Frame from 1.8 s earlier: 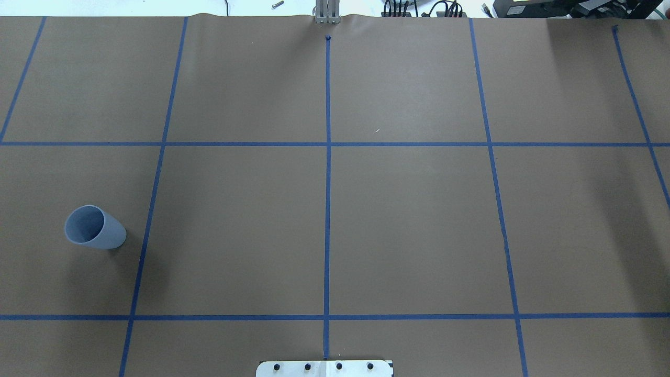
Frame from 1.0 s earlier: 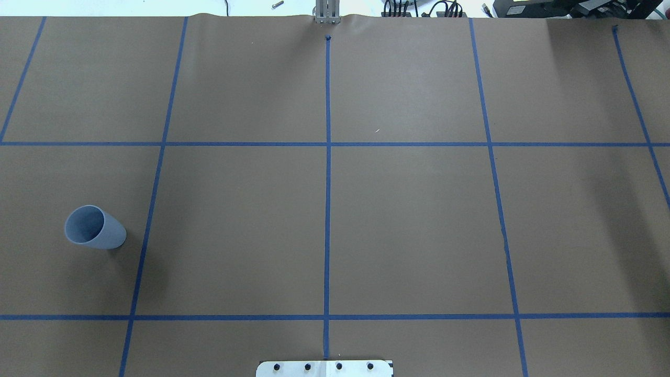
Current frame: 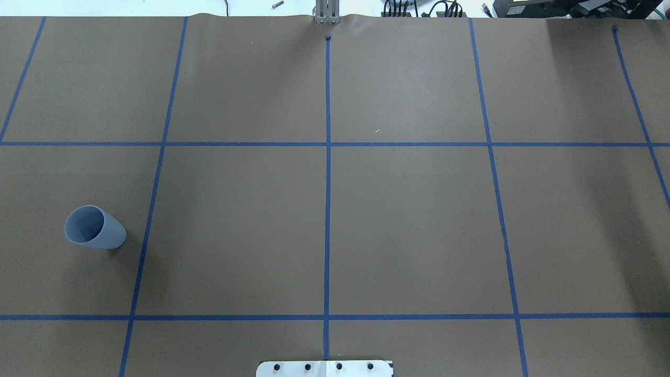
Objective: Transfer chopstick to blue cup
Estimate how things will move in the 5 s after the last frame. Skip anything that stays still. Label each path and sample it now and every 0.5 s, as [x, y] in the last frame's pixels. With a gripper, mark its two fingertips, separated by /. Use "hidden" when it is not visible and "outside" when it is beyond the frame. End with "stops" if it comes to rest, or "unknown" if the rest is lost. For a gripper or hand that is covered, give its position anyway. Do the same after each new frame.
blue cup: [95, 227] [95, 227] [95, 227] [95, 227] [95, 227] [107, 219] [144, 192] [181, 164] [257, 175] [331, 192] [332, 195]
robot's left gripper: outside [7, 126]/[40, 131] [54, 172]/[86, 178] [39, 210]/[69, 220] [49, 214]/[77, 224] [74, 221]/[98, 228] [96, 226]/[98, 227] [155, 175]/[157, 175] [263, 161]/[266, 161] [315, 196]/[317, 196] [317, 199]/[320, 199]

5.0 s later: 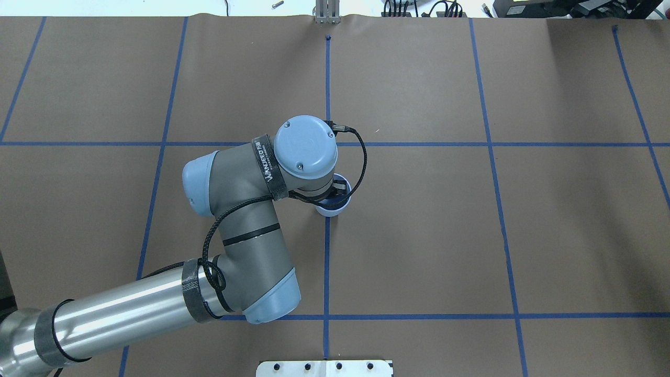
robot's left gripper: [317, 199]/[320, 199] [304, 182]/[327, 183] [203, 105]/[247, 115] [7, 49]/[43, 74] outside outside outside stops

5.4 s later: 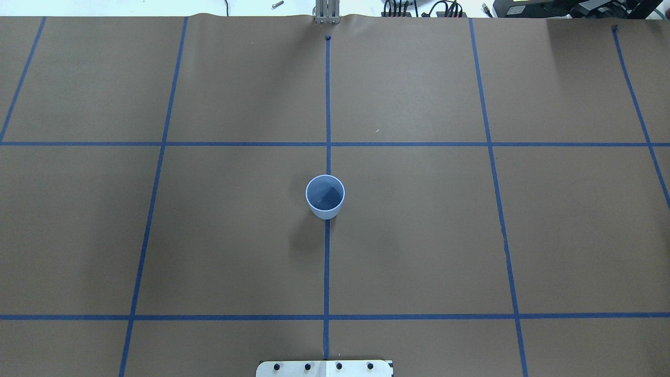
pink chopstick: hidden hidden hidden hidden hidden hidden hidden hidden hidden [644, 94] [567, 91]
robot's right gripper: outside outside outside outside outside outside outside outside outside outside [620, 15]/[624, 18]

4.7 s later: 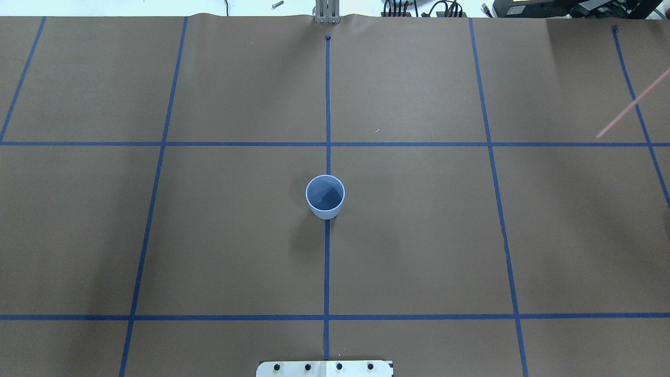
pink chopstick: [644, 94] [517, 89] [424, 103] [382, 131] [360, 153] [347, 167] [339, 175] stops
robot's right gripper: outside [563, 20]/[567, 23] [457, 55]/[461, 58] [404, 84]/[408, 87] [382, 115]/[386, 118] [360, 128]/[364, 130] [351, 142]/[354, 145] [343, 147]/[354, 152] [345, 96]/[391, 116] [439, 46]/[492, 52] [572, 47]/[624, 42]

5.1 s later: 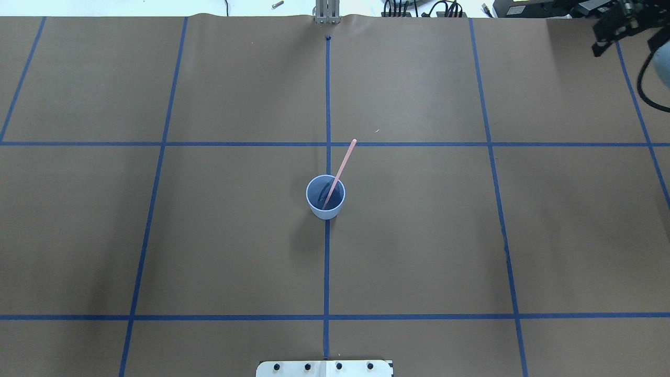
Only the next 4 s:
robot's right gripper: [600, 55]/[652, 50] outside outside outside stops

